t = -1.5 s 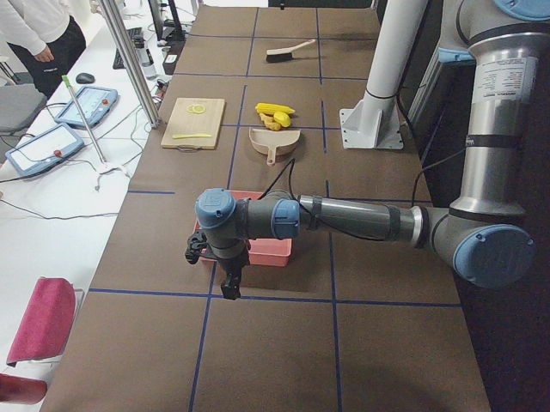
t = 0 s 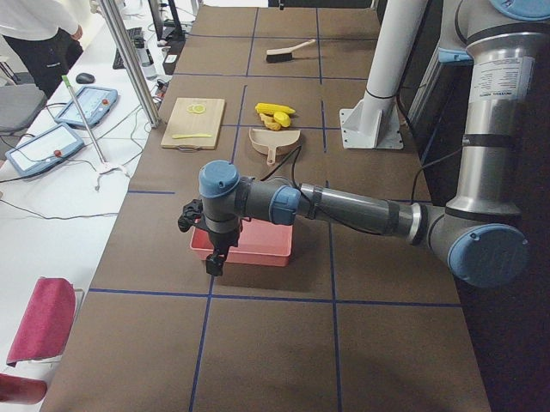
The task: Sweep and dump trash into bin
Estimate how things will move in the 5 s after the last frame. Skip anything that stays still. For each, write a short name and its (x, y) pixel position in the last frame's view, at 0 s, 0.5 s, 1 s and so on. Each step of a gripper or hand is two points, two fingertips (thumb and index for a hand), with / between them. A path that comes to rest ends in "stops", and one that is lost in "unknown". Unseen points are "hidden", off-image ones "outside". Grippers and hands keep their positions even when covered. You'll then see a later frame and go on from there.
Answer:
hand on the right: (80, 35)/(75, 39) outside outside outside outside outside outside outside outside (97, 13)/(100, 17) (121, 15)/(126, 19)
robot's left gripper: (221, 273)/(235, 247) (231, 247)/(245, 223) (235, 192)/(254, 175) (247, 159)/(267, 148) (259, 146)/(280, 139) (260, 145)/(281, 138) stops
robot's right gripper: (282, 8)/(281, 2) (282, 9)/(281, 3) (282, 12)/(280, 7) (285, 19)/(282, 14) (291, 29)/(287, 21) (297, 38)/(293, 31) (302, 45)/(298, 37) (304, 47)/(300, 39) (303, 48)/(300, 43) (302, 48)/(301, 46) (298, 52)/(297, 50)

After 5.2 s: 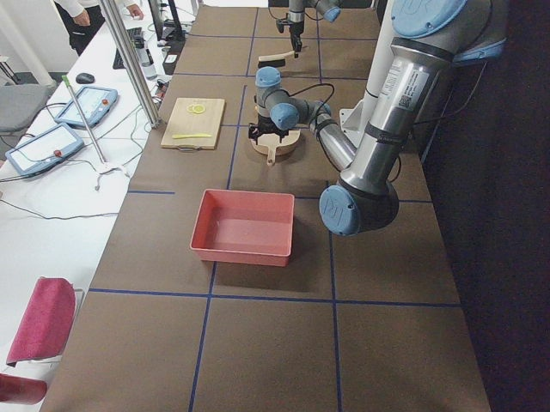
hand brush with black bristles: (279, 58) (279, 65) (279, 72) (279, 76) (280, 79) (282, 82) (284, 87) (286, 92) (286, 96) (285, 100) (284, 103)
hand on the left: (89, 22)/(86, 26) (78, 18)/(75, 22) (66, 14)/(64, 17) (49, 19)/(47, 22) (30, 26)/(28, 29) (21, 33)/(19, 37) (45, 38)/(41, 43) (55, 48)/(51, 53) (48, 48)/(43, 54) (30, 29)/(26, 38) (21, 19)/(17, 29)
hand on the right: (133, 16)/(140, 20) (138, 17)/(145, 20) (143, 17)/(149, 21) (123, 21)/(129, 24) (95, 25)/(100, 29) (76, 28)/(79, 32) (83, 27)/(87, 31) (84, 29)/(89, 33) (74, 31)/(80, 34) (59, 29)/(65, 33) (51, 27)/(57, 32)
robot's left gripper: (258, 143)/(280, 140) (257, 149)/(279, 149) (262, 153)/(283, 153) (264, 156)/(283, 155) (265, 157)/(273, 157) (264, 155)/(271, 156) (264, 156)/(272, 156) (264, 156)/(271, 157) (264, 155)/(271, 156) (262, 153)/(269, 154) (262, 150)/(269, 151)
robot's right gripper: (297, 54)/(296, 52) (298, 65)/(297, 62) (298, 72)/(298, 69) (300, 74)/(299, 72) (301, 76)/(300, 74) (301, 77)/(300, 75) (303, 82)/(302, 79) (306, 89)/(306, 86) (306, 93)/(306, 91) (305, 97)/(305, 95) (303, 101)/(303, 98)

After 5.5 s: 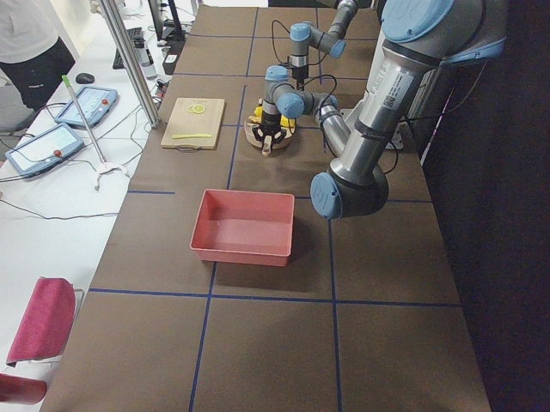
hand brush with black bristles: (283, 105) (283, 105) (283, 103) (283, 99) (282, 95) (281, 88) (276, 72) (274, 67) stops
beige dustpan: (269, 134) (273, 130) (275, 128) (274, 126) (274, 125) (270, 123) (257, 117) (244, 128) (233, 145) (231, 180) (229, 215)
yellow toy corn cob: (273, 112) (274, 113) (275, 114) (274, 115) (273, 115) (269, 114) (255, 107) (243, 117) (232, 133) (230, 165) (228, 198)
yellow toy potato: (284, 121) (287, 121) (288, 121) (288, 120) (287, 120) (286, 119) hidden hidden hidden hidden (250, 222)
tan toy ginger root: (269, 124) (270, 125) (271, 125) (270, 125) (270, 124) (267, 122) (255, 118) (243, 129) (232, 147) (228, 181) (225, 215)
robot's left gripper: (263, 149)/(270, 150) (268, 144)/(276, 145) (272, 141)/(279, 142) (272, 140)/(279, 141) (272, 139)/(278, 139) (273, 138)/(280, 138) (265, 131)/(273, 130) (257, 143)/(264, 141) (252, 167)/(260, 164) (246, 214)/(256, 211) (231, 241)/(242, 241)
robot's right gripper: (302, 102)/(302, 100) (303, 104)/(303, 101) (305, 106)/(305, 103) (306, 107)/(306, 105) (304, 102)/(304, 100) (303, 89)/(304, 87) (296, 73)/(296, 72) (290, 66)/(291, 64) stops

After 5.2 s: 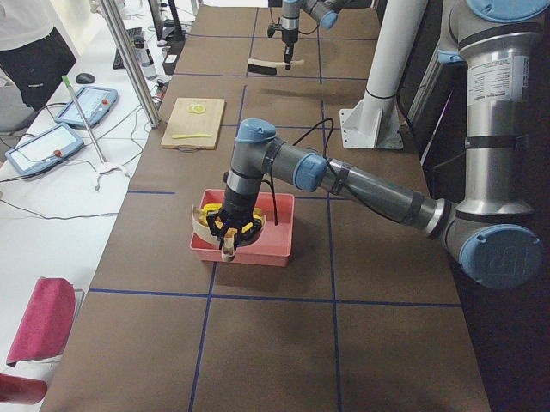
beige dustpan: (228, 228) (227, 216) (226, 203) (225, 191) (243, 171) (262, 151) (273, 143) (279, 142) stops
yellow toy potato: (250, 222) (259, 222) (268, 222) (277, 221) stops
tan toy ginger root: (223, 228) (226, 234) (229, 239) (232, 244) stops
robot's left gripper: (224, 247)/(235, 249) (217, 250)/(229, 254) (212, 243)/(222, 247) (214, 221)/(224, 224) (226, 173)/(235, 175) (259, 160)/(266, 161) (274, 158)/(282, 158) (274, 156)/(282, 157) (274, 155)/(282, 156) (270, 152)/(287, 153) (261, 144)/(282, 145)

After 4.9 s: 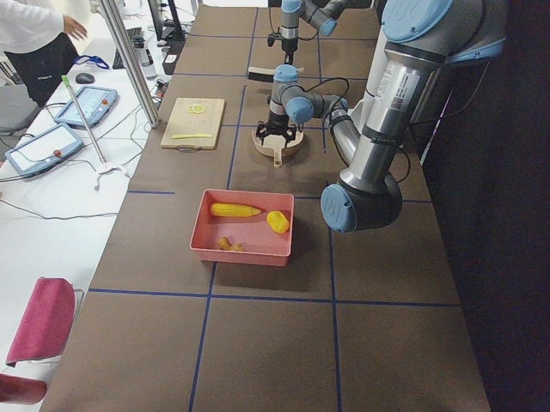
hand brush with black bristles: (272, 74) (276, 65) (279, 55) (282, 46) (284, 45) stops
robot's left gripper: (264, 145)/(285, 146) (245, 148)/(267, 149) (231, 167)/(253, 163) (221, 182)/(244, 177) (217, 207)/(238, 195) (223, 216)/(243, 203) (223, 223)/(243, 209) (223, 247)/(239, 226) (234, 276)/(240, 247) (234, 282)/(241, 253) (236, 289)/(243, 259)
robot's right gripper: (290, 75)/(290, 72) (294, 66)/(294, 64) (297, 53)/(298, 51) (298, 44)/(298, 41) (299, 43)/(299, 41) (301, 42)/(301, 40) (301, 43)/(301, 39) (300, 38)/(300, 32) (296, 29)/(297, 24) (288, 15)/(289, 8) (283, 2)/outside

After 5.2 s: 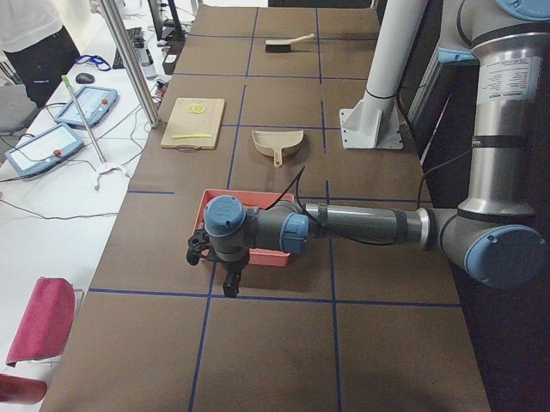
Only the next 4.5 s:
robot's left gripper: (236, 291)/(243, 261) (236, 298)/(242, 268) (236, 305)/(244, 274) (242, 293)/(248, 263) (254, 293)/(258, 262) (249, 296)/(255, 265) stops
robot's right gripper: (285, 2)/outside (285, 2)/outside (279, 3)/outside stops

